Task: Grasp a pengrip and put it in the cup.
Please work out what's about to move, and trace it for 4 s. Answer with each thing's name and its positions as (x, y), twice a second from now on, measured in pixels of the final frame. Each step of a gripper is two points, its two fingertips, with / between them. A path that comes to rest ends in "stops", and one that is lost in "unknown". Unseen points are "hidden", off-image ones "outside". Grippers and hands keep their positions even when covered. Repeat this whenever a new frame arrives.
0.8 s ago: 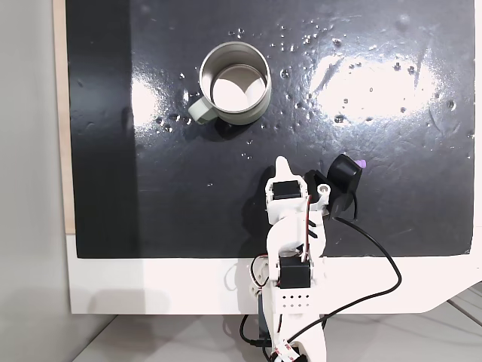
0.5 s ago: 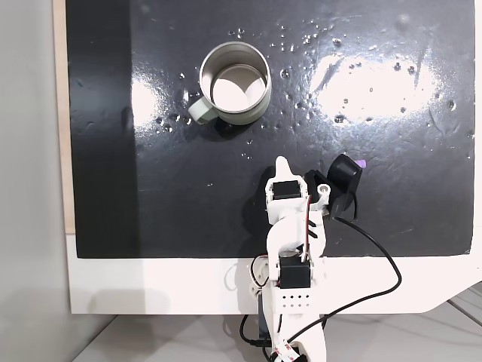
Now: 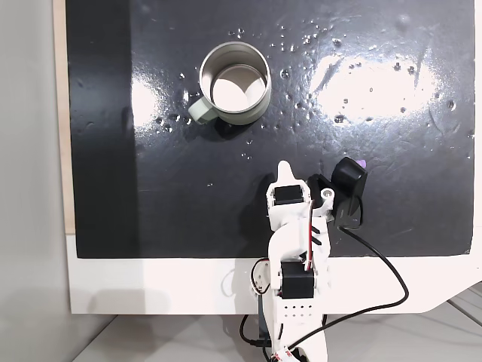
purple pen grip: (352, 165) hidden (352, 165) (352, 165) (352, 165) (349, 159) (304, 122) (245, 87) (243, 73)
gripper: (289, 163)/(289, 163) (329, 161)/(329, 161) (358, 178)/(360, 166) (360, 181)/(364, 153) (359, 172)/(361, 152) (357, 162)/(357, 161) (316, 120)/(316, 119) (258, 91)/(258, 90) (255, 81)/(255, 75)

